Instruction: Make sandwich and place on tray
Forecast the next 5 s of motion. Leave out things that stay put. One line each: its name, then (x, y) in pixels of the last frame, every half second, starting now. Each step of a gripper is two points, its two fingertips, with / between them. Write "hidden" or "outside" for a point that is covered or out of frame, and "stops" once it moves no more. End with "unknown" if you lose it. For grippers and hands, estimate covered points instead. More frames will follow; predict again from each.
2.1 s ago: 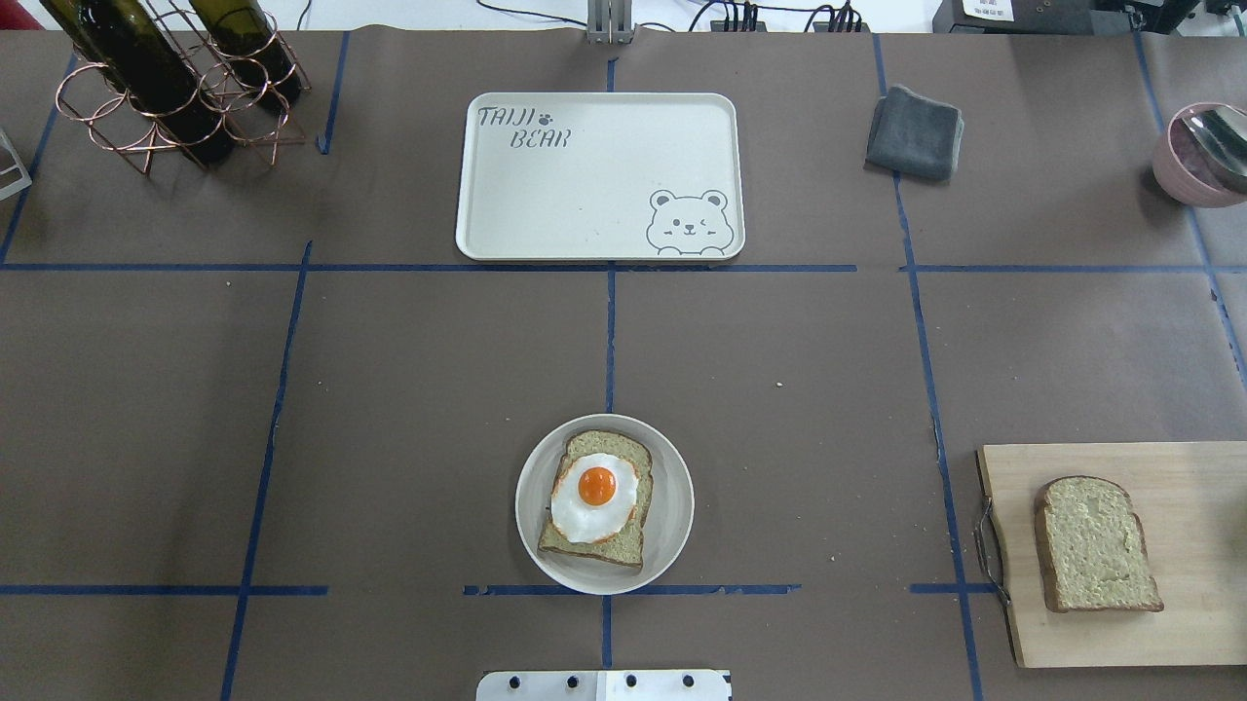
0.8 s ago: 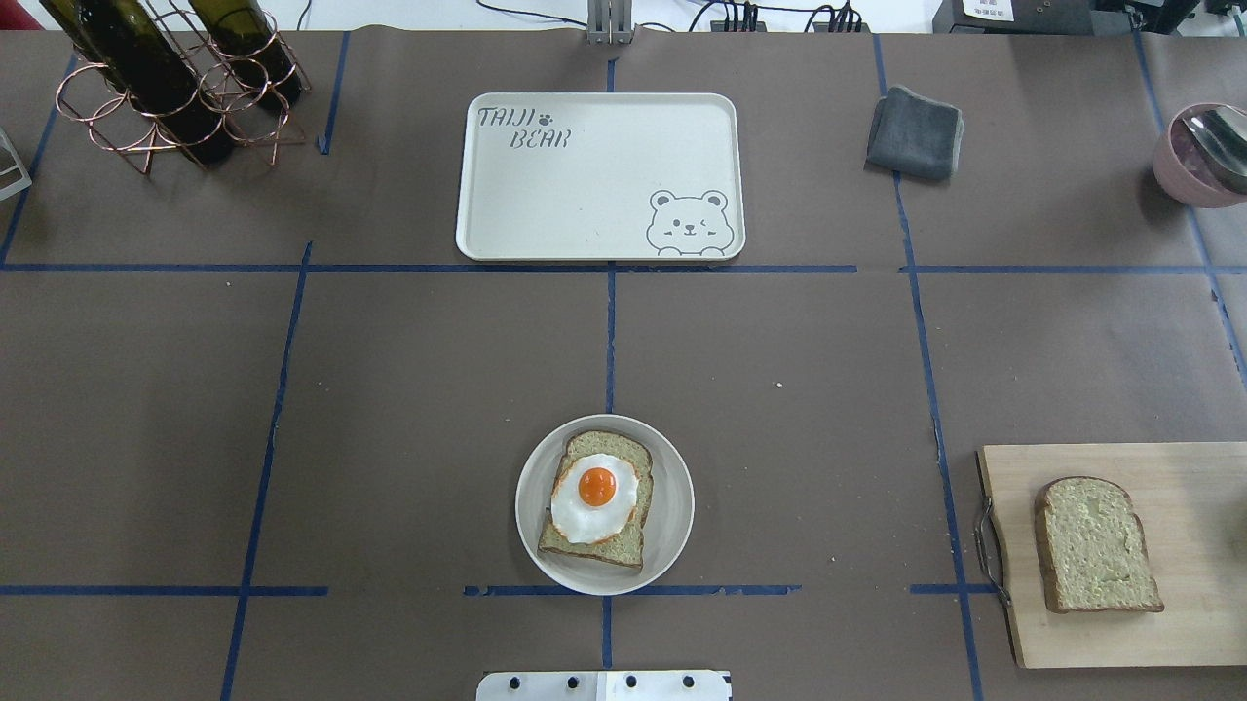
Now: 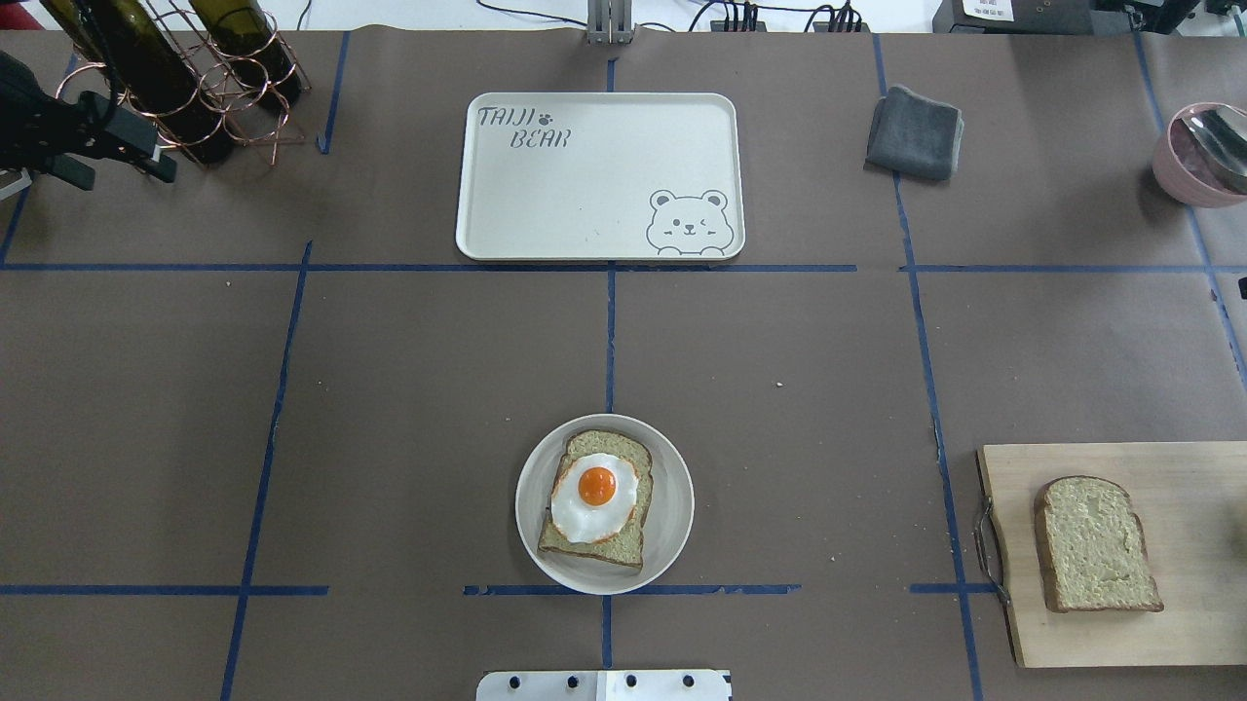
robot's left gripper: (96, 183)/(174, 177) (262, 248)/(338, 230) (335, 285)/(410, 262) (352, 292)/(428, 269) (358, 295)/(434, 272) stops
robot's right gripper: (1243, 295)/outside (1202, 380)/outside (1127, 439)/(1200, 448) (1109, 470)/(1184, 478) (1114, 501)/(1183, 504) (1110, 526)/(1172, 525) (1127, 535)/(1155, 535) (1132, 538)/(1152, 538) (1122, 544)/(1154, 543) (1119, 551)/(1148, 550) (1128, 553)/(1136, 553)

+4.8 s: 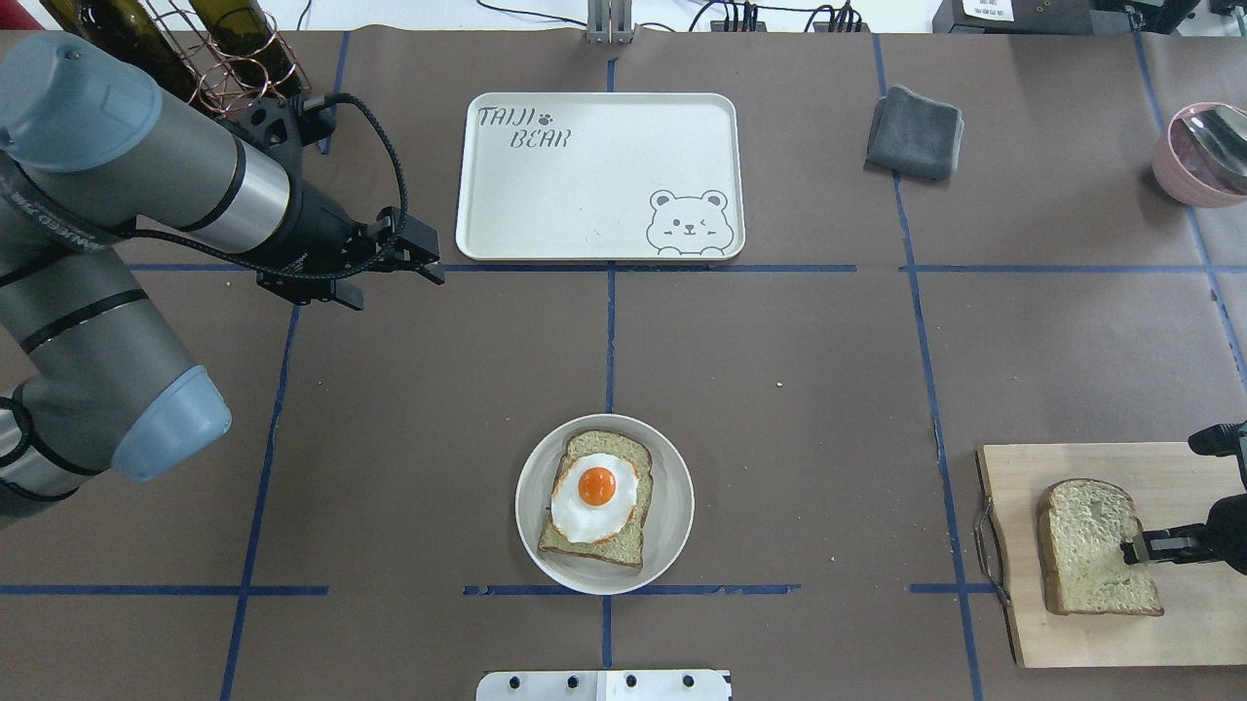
plain bread slice: (1099, 549) (1090, 553) (1021, 511) (942, 462) (786, 406) (655, 427) (611, 475) (604, 479) (611, 479) stops
robot's left gripper: (364, 300)/(439, 277) (364, 300)/(439, 277) (364, 301)/(439, 278) (387, 325)/(461, 303) (407, 349)/(480, 327) (398, 356)/(469, 334) (397, 360)/(467, 339) (408, 374)/(478, 353) (442, 413)/(510, 398) (493, 476)/(535, 468) (505, 499)/(542, 492)
robot's right gripper: (1123, 553)/(1141, 552) (1124, 551)/(1131, 550) (1096, 526)/(1102, 526) (1010, 466)/(1014, 465) (824, 404)/(829, 405) (671, 438)/(677, 438) (649, 475)/(655, 475) (643, 479)/(649, 479) (625, 447)/(686, 453) (661, 387)/(741, 402) (691, 359)/(773, 378)

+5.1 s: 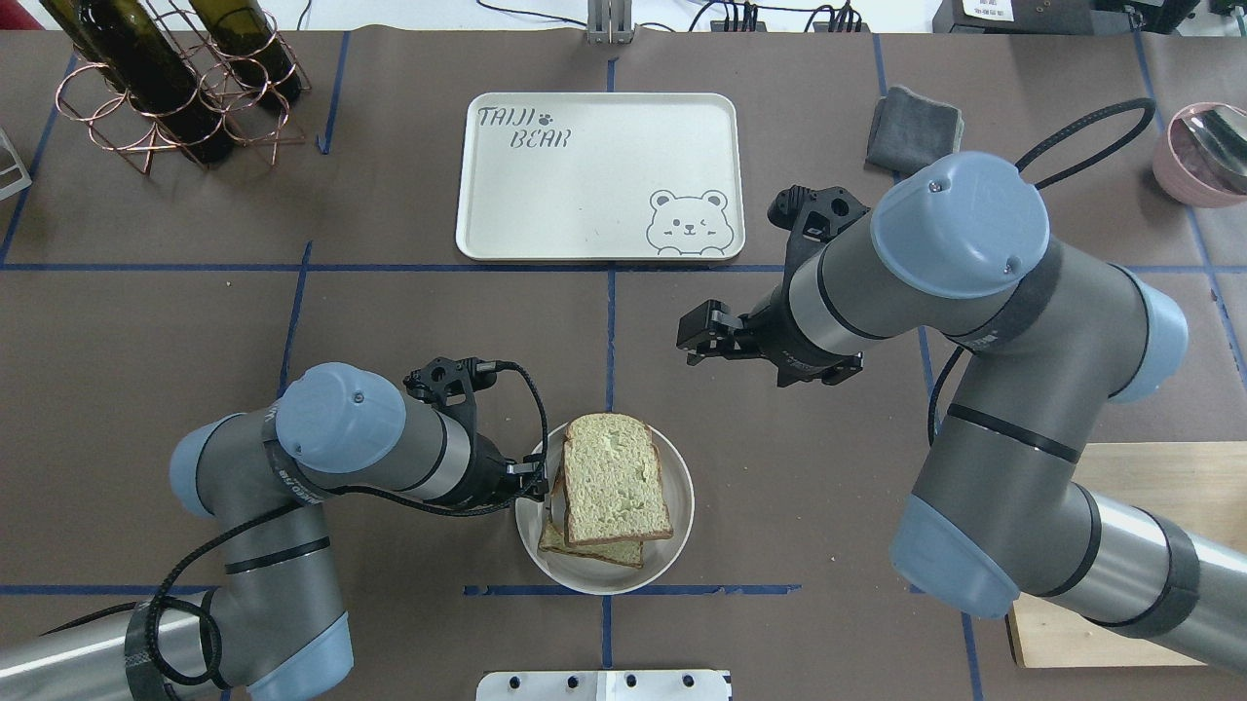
plain bread slice: (616, 479) (616, 479) (639, 444) (632, 322) (611, 225) (591, 149) stops
round white plate: (604, 504) (604, 504) (624, 480) (625, 362) (611, 262) (597, 183) stops
bread slice with egg topping: (598, 500) (598, 500) (620, 476) (621, 358) (608, 262) (595, 185) stops
fried egg: (594, 497) (594, 497) (616, 472) (614, 354) (602, 257) (591, 179) stops
robot's left gripper: (507, 499)/(542, 493) (527, 497)/(531, 496) (540, 477)/(542, 476) (535, 396)/(537, 395) (551, 287)/(553, 285) (540, 236)/(541, 234) (545, 226)/(546, 224) (546, 222)/(550, 217) (492, 247)/(525, 210) (399, 278)/(446, 244) (251, 261)/(320, 229)
robot's right gripper: (694, 356)/(776, 376) (717, 347)/(800, 362) (791, 331)/(878, 328) (916, 321)/(1002, 303) (1074, 285)/(1155, 257) (1196, 261)/outside outside outside outside outside outside

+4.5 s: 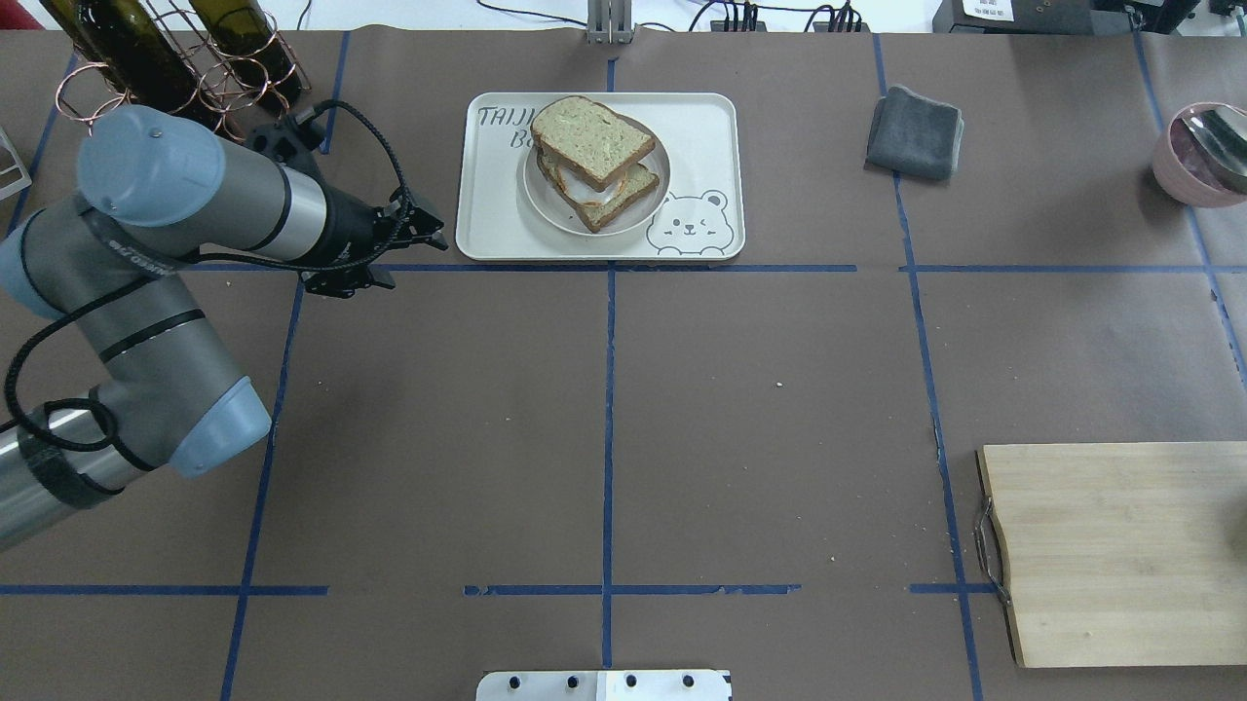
robot's left gripper: (397, 278)/(444, 244) (248, 260)/(317, 228) (30, 212)/(112, 205) outside outside outside outside stops

